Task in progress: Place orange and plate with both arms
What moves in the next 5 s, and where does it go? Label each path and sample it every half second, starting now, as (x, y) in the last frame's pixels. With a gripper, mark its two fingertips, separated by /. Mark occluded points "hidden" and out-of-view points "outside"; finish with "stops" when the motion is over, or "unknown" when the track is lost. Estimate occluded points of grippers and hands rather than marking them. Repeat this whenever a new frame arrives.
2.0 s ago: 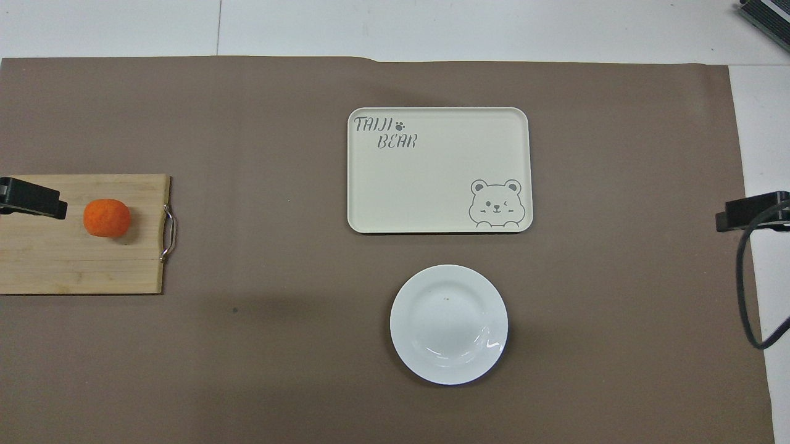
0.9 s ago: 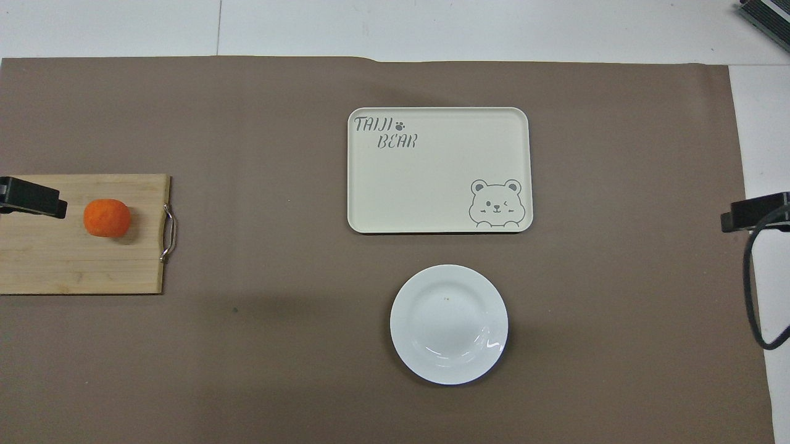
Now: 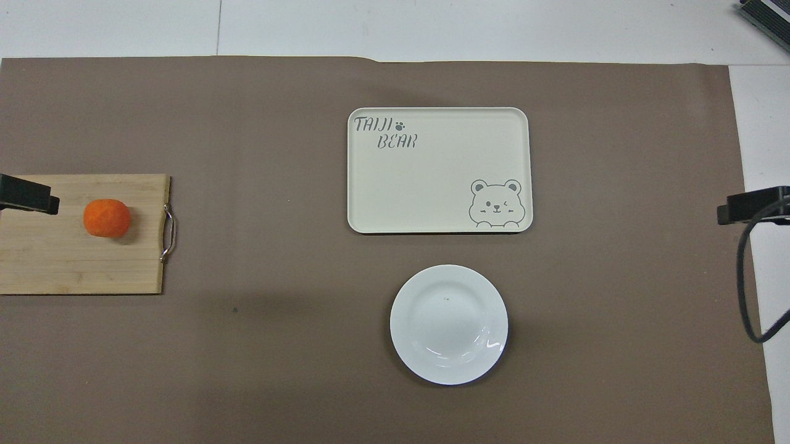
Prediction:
orange: (107, 218) (107, 218) (107, 218) (107, 218) (107, 219) (107, 221) (104, 222) (104, 219) (136, 206) (210, 189) hidden
robot's left gripper: (48, 205)/outside (57, 200)/outside (79, 194)/(15, 194) (105, 185)/(51, 187) (132, 207)/(85, 209) (131, 211)/(85, 213) (122, 222)/(76, 222) (123, 224)/(84, 224) (135, 197)/(94, 196) (235, 193)/(190, 185) (361, 237)/(318, 221)

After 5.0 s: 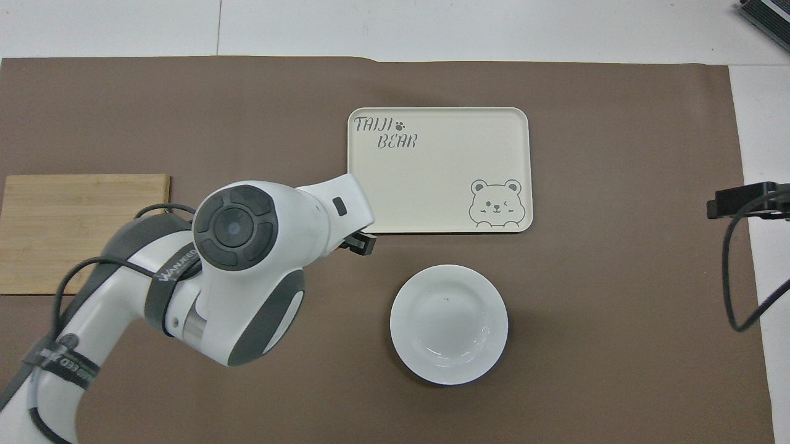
orange: hidden hidden hidden hidden (456, 318) (460, 317) (460, 318) (459, 318) (459, 318) (455, 317) (448, 303)
robot's left gripper: (360, 236)/(317, 221) (437, 298)/(396, 278) (471, 325)/(433, 307) (475, 330)/(434, 309) (455, 284)/(411, 268) (371, 203)/(324, 200) (352, 190)/(306, 191) (342, 184)/(294, 181) (318, 176)/(268, 171) (311, 175)/(260, 168) (304, 183)/(253, 173)
robot's right gripper: (788, 212)/(715, 210) (787, 212)/(714, 210) (775, 216)/(704, 213) (762, 211)/(694, 209) (687, 233)/(630, 230) (616, 267)/(569, 263) (550, 290)/(508, 288) (538, 304)/(501, 300) (521, 319)/(488, 315) (500, 322)/(469, 320) (494, 321)/(473, 320)

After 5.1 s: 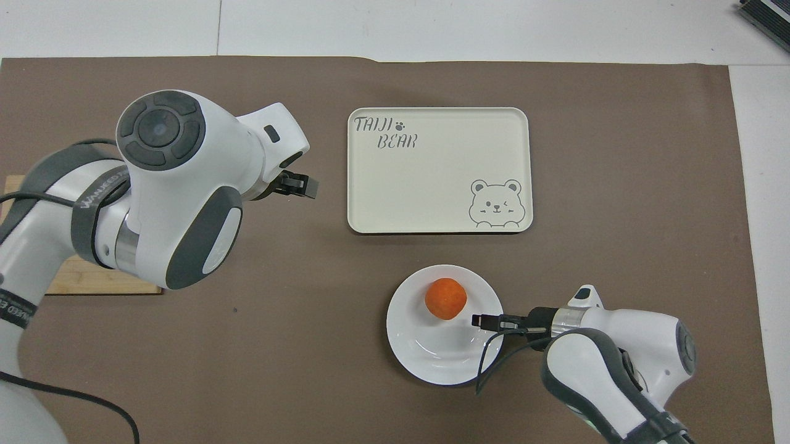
orange: (446, 298) (422, 297) (405, 289) (390, 272) (398, 228) (428, 156) (406, 166) (410, 177) (415, 172) stops
white plate: (444, 324) (435, 320) (426, 306) (419, 277) (427, 233) (454, 167) (431, 171) (435, 182) stops
robot's left gripper: (300, 188)/(248, 177) (253, 225)/(195, 211) (176, 221)/(112, 208) (166, 218)/(103, 207) (157, 215)/(92, 206) (141, 214)/(75, 206) (114, 214)/(48, 203) (109, 214)/(43, 203) (99, 207)/(31, 197) stops
robot's right gripper: (493, 321)/(474, 320) (481, 318)/(478, 318) (470, 303)/(467, 303) (463, 274)/(460, 274) (476, 228)/(474, 228) (502, 168)/(500, 167) (473, 172)/(471, 171) (478, 180)/(476, 179) (484, 175)/(478, 173) (520, 164)/(492, 162) (591, 154)/(551, 151)

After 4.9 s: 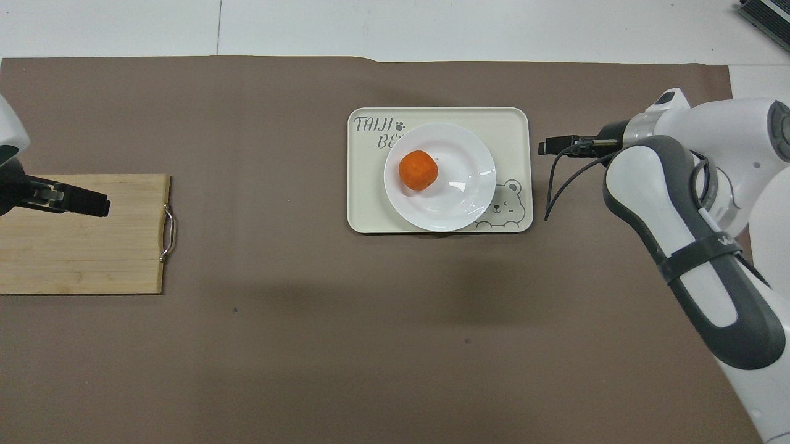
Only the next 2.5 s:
robot's right gripper: (580, 151)/(543, 149) (636, 187)/(587, 185) (718, 229)/(657, 232) (739, 227)/(673, 231) (762, 225)/(695, 226) (749, 224)/(682, 226)

